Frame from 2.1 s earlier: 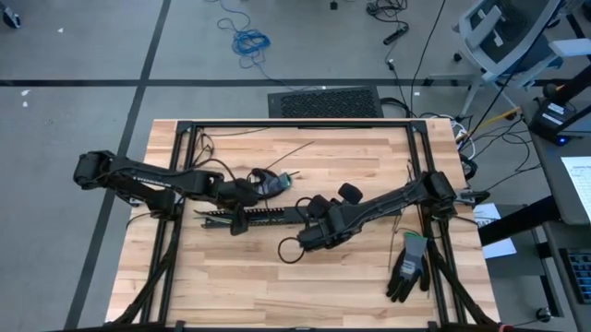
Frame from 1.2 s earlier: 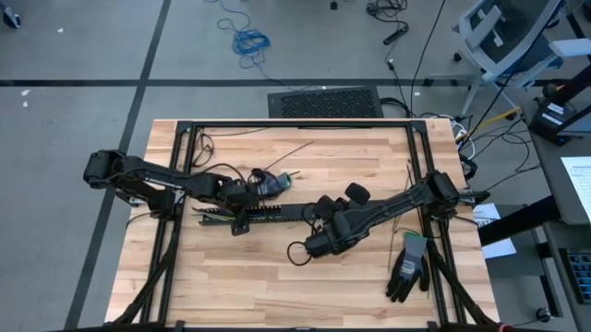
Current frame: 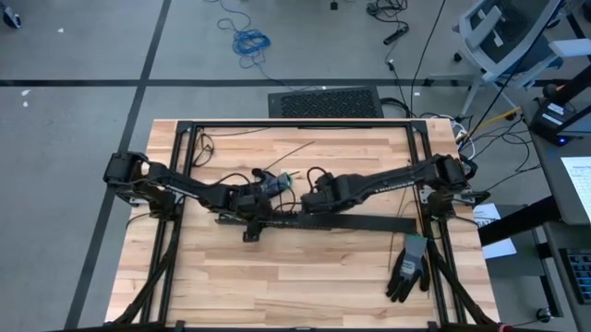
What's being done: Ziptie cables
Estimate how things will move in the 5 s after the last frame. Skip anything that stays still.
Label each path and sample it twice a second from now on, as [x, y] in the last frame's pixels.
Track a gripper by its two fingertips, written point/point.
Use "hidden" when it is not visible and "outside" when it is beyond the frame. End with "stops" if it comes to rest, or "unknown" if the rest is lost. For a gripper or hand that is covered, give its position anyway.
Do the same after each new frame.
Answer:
flat black duct cover: [356, 222] [358, 217] [360, 212] [359, 208] [361, 210] [363, 212] [363, 213] stops
black zip tie: [280, 200] [282, 200] [285, 199] [284, 199] [286, 199] [288, 201] [288, 201] [288, 201] [288, 198] stops
robot's left gripper: [265, 213]/[264, 228] [271, 214]/[272, 228] [271, 212]/[272, 226] [270, 210]/[272, 224] [271, 211]/[273, 224] [272, 212]/[273, 227] [268, 214]/[270, 233] [287, 204]/[291, 224] [293, 207]/[298, 226] [294, 212]/[299, 231] [297, 208]/[303, 225]
robot's right gripper: [333, 202]/[333, 202] [322, 214]/[322, 214] [324, 207]/[324, 207] [312, 217]/[312, 217] [305, 217]/[305, 217] [309, 206]/[310, 206] [315, 209]/[324, 200] [335, 197]/[344, 186] [343, 187]/[354, 177] stops

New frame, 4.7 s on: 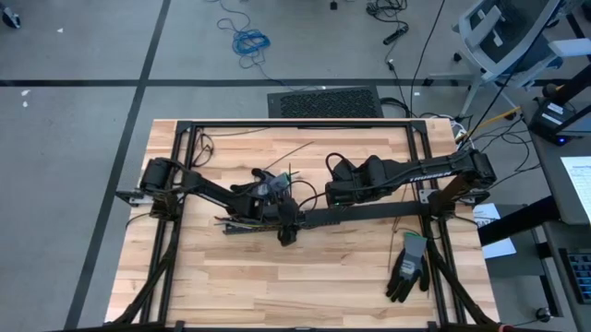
flat black duct cover: [363, 213] [363, 220] [364, 227] [362, 225] [360, 219] [359, 219] [356, 218] [352, 217] [351, 217] [346, 217] [335, 219]
robot's right gripper: [344, 187]/[355, 177] [344, 187]/[355, 178] [329, 205]/[341, 198] [315, 223]/[324, 219] [318, 220]/[318, 220] [318, 219]/[318, 219] [310, 226]/[310, 226] [300, 228]/[300, 228] [335, 217]/[335, 217] [323, 218]/[323, 218] [313, 218]/[313, 218]

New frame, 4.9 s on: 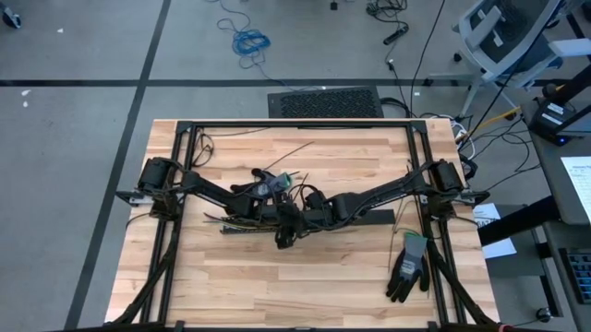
black slotted cable duct: [278, 224] [278, 224] [278, 223] [278, 222] [277, 223] [274, 222] [272, 222] [269, 223] stops
flat black duct cover: [335, 219] [336, 219] [336, 219] [336, 219] [335, 219] [333, 218] [330, 221] [328, 228] [326, 234] stops
bundle of colored cables: [262, 222] [262, 222] [262, 221] [262, 221] [261, 221] [258, 221] [256, 219] stops
black zip tie: [295, 198] [295, 198] [295, 197] [295, 197] [293, 198] [291, 198] [291, 199] [289, 203] [288, 208] stops
robot's left gripper: [297, 216]/[299, 230] [298, 215]/[300, 229] [296, 215]/[297, 229] [296, 215]/[297, 229] [296, 214]/[297, 229] [296, 214]/[298, 228] [287, 217]/[286, 231] [286, 220]/[284, 234] [283, 224]/[280, 238] [283, 224]/[281, 238] [288, 224]/[286, 239]
robot's right gripper: [312, 218]/[312, 218] [331, 204]/[331, 204] [399, 212]/[399, 212] [408, 213]/[408, 213] [394, 218]/[394, 218] [383, 214]/[383, 214] [398, 216]/[398, 216] [395, 237]/[395, 237] [392, 245]/[392, 245] [379, 242]/[379, 242] [392, 242]/[392, 242]

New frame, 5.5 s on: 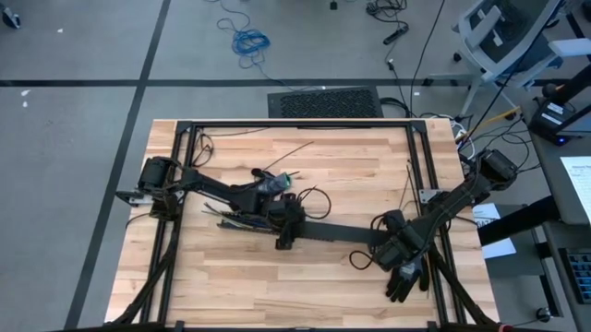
flat black duct cover: [334, 232] [334, 231] [334, 231] [334, 231] [334, 231] [334, 231] [334, 231] [336, 230] [338, 229] [341, 223] [345, 220]
black zip tie: [295, 206] [272, 205] [272, 205] [272, 205] [273, 202] [274, 199] [274, 196] [275, 195] [276, 194] [278, 193] [280, 196]
robot's left gripper: [300, 218]/[299, 236] [302, 182]/[305, 203] [250, 191]/[251, 211] [260, 207]/[258, 226] [267, 215]/[264, 234] [272, 217]/[269, 235] [273, 215]/[270, 232] [276, 216]/[273, 229] [276, 216]/[273, 229] [279, 216]/[278, 229] [283, 223]/[283, 236]
robot's right gripper: [388, 240]/[392, 239] [386, 242]/[396, 238] [360, 228]/[367, 224] [341, 217]/[348, 214] [341, 216]/[348, 213] [342, 221]/[348, 217] [342, 221]/[348, 218] [342, 226]/[349, 222] [327, 231]/[332, 227] [315, 220]/[315, 220] [317, 219]/[317, 219]

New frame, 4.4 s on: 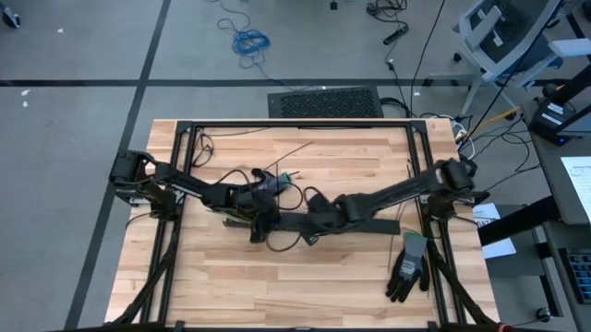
flat black duct cover: [340, 224] [344, 221] [347, 218] [345, 218] [345, 218] [349, 218] [345, 223] [340, 230] [332, 231] [321, 229] [314, 228]
bundle of colored cables: [265, 220] [269, 223] [272, 225] [272, 225] [271, 225] [270, 225] [267, 227] [262, 230] [260, 230] stops
black zip tie: [278, 193] [280, 196] [281, 199] [276, 201] [275, 201] [278, 203] [275, 206] [271, 211] [268, 213] [266, 217] [263, 221]
thin zip tie: [392, 243] [392, 243] [392, 243] [392, 243] [392, 243] [392, 243] [392, 243] [392, 243] [388, 241] [380, 238] [380, 238]
robot's left gripper: [278, 216]/[276, 229] [282, 222]/[282, 235] [284, 219]/[285, 233] [284, 219]/[285, 232] [284, 219]/[285, 232] [282, 220]/[283, 233] [275, 223]/[275, 237] [271, 228]/[270, 242] [271, 226]/[271, 239] stops
robot's right gripper: [316, 220]/[316, 220] [317, 218]/[317, 218] [320, 218]/[320, 218] [306, 224]/[306, 224] [289, 228]/[289, 228] [327, 206]/[327, 206] [414, 223]/[414, 223] [418, 227]/[418, 227] [392, 229]/[392, 229] [378, 224]/[378, 224] [364, 222]/[364, 222]

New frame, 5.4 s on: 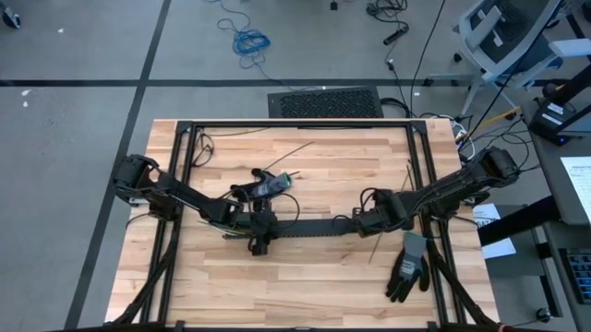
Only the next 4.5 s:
black zip tie: [265, 219] [264, 220] [263, 220] [263, 220] [267, 219] [268, 219] [270, 217] [262, 209] [257, 207] [255, 207]
robot's left gripper: [277, 223]/[277, 237] [278, 223]/[278, 237] [276, 223]/[276, 236] [278, 222]/[278, 236] [278, 222]/[279, 236] [280, 222]/[280, 236] [286, 220]/[286, 236] [300, 189]/[303, 209] [260, 211]/[261, 227] [246, 222]/[248, 238]
robot's right gripper: [374, 220]/[374, 220] [382, 220]/[382, 220] [363, 223]/[363, 223] [369, 222]/[369, 222] [365, 222]/[365, 222] [383, 223]/[383, 223] [386, 227]/[388, 227] [395, 219]/[401, 216] [342, 208]/[345, 205] [336, 202]/[339, 200]

